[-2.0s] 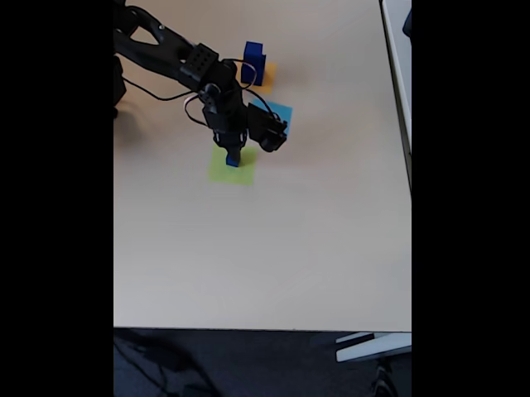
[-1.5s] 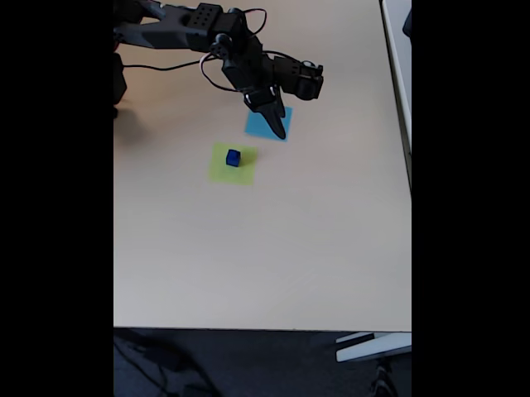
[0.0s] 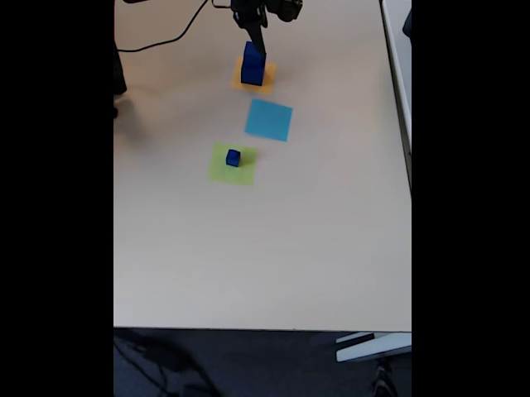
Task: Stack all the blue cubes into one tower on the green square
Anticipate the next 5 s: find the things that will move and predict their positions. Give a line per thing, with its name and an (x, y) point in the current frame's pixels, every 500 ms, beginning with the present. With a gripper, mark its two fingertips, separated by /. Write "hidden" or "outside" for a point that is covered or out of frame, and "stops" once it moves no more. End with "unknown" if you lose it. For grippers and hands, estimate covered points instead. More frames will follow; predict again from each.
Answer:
medium blue cube: (253, 54) (253, 54) (253, 54) (254, 55) (256, 56) (259, 64) (265, 79) (273, 94) (278, 110) (272, 111) (269, 114)
gripper: (270, 28)/(267, 56) (261, 41)/(258, 66) (259, 43)/(256, 64) (255, 48)/(254, 63) (257, 49)/(256, 59) (260, 61)/(260, 71) (274, 71)/(274, 82) (273, 87)/(273, 98) (280, 105)/(278, 116) (273, 106)/(271, 116) (269, 109)/(268, 120)

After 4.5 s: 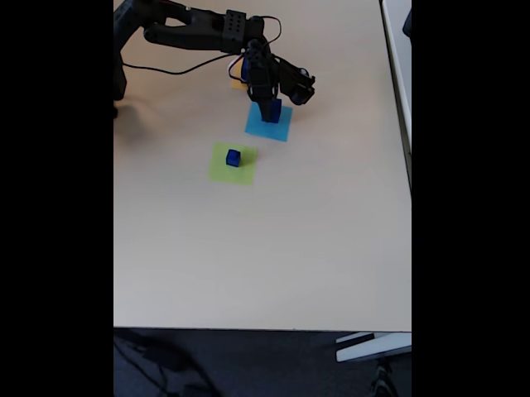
gripper: (273, 106)/(271, 116) (269, 109)/(268, 120) (270, 109)/(269, 120) (274, 106)/(273, 126) (287, 102)/(289, 126) (296, 98)/(300, 121) (282, 92)/(282, 115) (261, 109)/(258, 132) (248, 125)/(244, 146) (244, 132)/(241, 152) (238, 141)/(235, 160)

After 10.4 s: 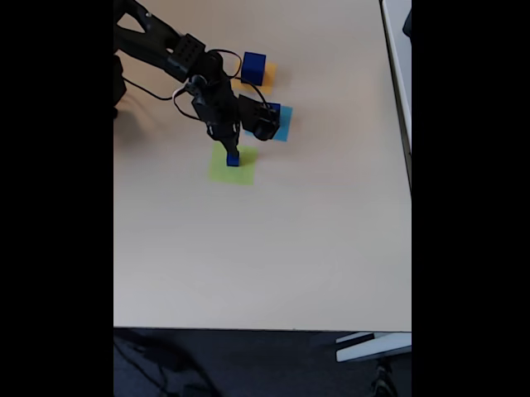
gripper: (239, 146)/(238, 153) (238, 147)/(238, 152) (238, 147)/(238, 148) (247, 130)/(247, 132) (258, 67)/(258, 68) (258, 52)/(258, 54) (260, 53)/(260, 55) (261, 56)/(261, 57) (261, 55)/(260, 57) (261, 56)/(260, 61) (272, 57)/(273, 71)

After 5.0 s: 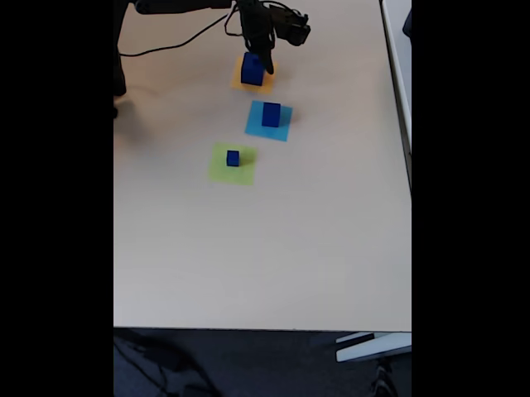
small blue cube: (233, 158) (233, 158) (233, 158) (233, 158) (233, 158) (233, 158) (233, 157) (233, 157) (234, 156) (241, 144) (259, 118)
gripper: (273, 57)/(274, 71) (281, 58)/(284, 78) (266, 99)/(267, 119) (254, 129)/(254, 148) (244, 147)/(243, 164) (243, 148)/(242, 165) (238, 143)/(238, 160) (234, 150)/(234, 166) (233, 152)/(233, 160) (240, 145)/(240, 152) (264, 117)/(263, 123)

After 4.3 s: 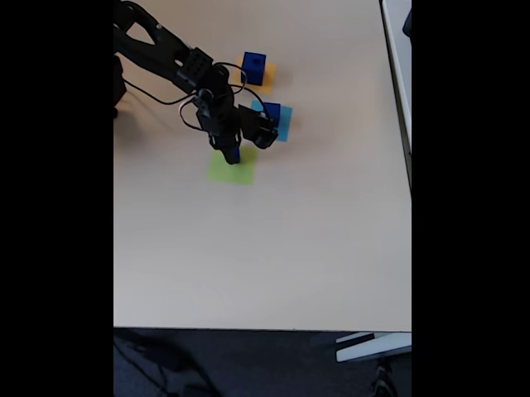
small blue cube: (234, 156) (251, 130) (266, 108) (273, 98) (272, 100) stops
gripper: (234, 152)/(234, 158) (253, 131)/(253, 137) (270, 104)/(270, 110) (276, 95)/(276, 101) (274, 99)/(274, 105) (274, 103)/(274, 109) (274, 102)/(274, 108) (276, 100)/(276, 106) (273, 100)/(273, 106) (272, 102)/(272, 108) (272, 102)/(272, 112)

